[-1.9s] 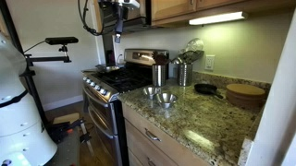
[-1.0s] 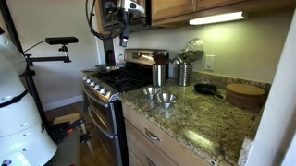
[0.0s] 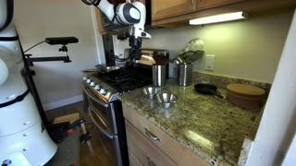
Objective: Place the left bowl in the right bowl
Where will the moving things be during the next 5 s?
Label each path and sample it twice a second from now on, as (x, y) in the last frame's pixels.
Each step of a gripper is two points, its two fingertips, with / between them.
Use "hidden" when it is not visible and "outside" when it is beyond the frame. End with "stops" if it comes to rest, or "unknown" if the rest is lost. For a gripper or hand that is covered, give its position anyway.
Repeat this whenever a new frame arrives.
gripper: (136, 66)/(132, 65) (142, 73)/(137, 71) (146, 81)/(141, 79) (148, 85)/(143, 84) (148, 87)/(143, 85) (149, 89)/(144, 87) (149, 91)/(144, 89) (148, 92)/(145, 91) (147, 92)/(146, 91) (148, 91)/(148, 91) (149, 89)/(149, 88)

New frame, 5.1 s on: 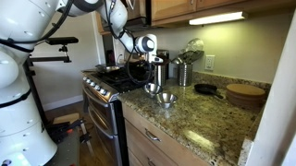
steel bowl: (153, 90) (155, 83) (160, 84) (161, 88) (163, 91) (164, 92) (164, 93) (164, 92) (164, 94) (164, 95) (165, 97)
gripper: (149, 88)/(149, 88) (152, 81)/(151, 81) (156, 82)/(156, 82) (158, 86)/(157, 86) (159, 90)/(159, 90) (161, 91)/(161, 91) (160, 90)/(160, 90) (161, 90)/(160, 90) (162, 91)/(161, 91) (162, 93)/(161, 93) (163, 94)/(163, 94)

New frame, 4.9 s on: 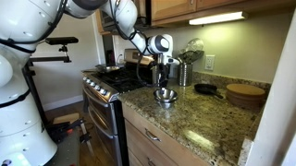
gripper: (163, 94)/(163, 94) (164, 95)/(163, 95) (164, 95)/(164, 95) (165, 95)/(164, 94) (167, 93)/(164, 92) (167, 93)/(164, 92) (169, 91)/(166, 90) (170, 89)/(166, 87) (169, 84)/(166, 83) (162, 79)/(159, 78) (150, 76)/(148, 76)

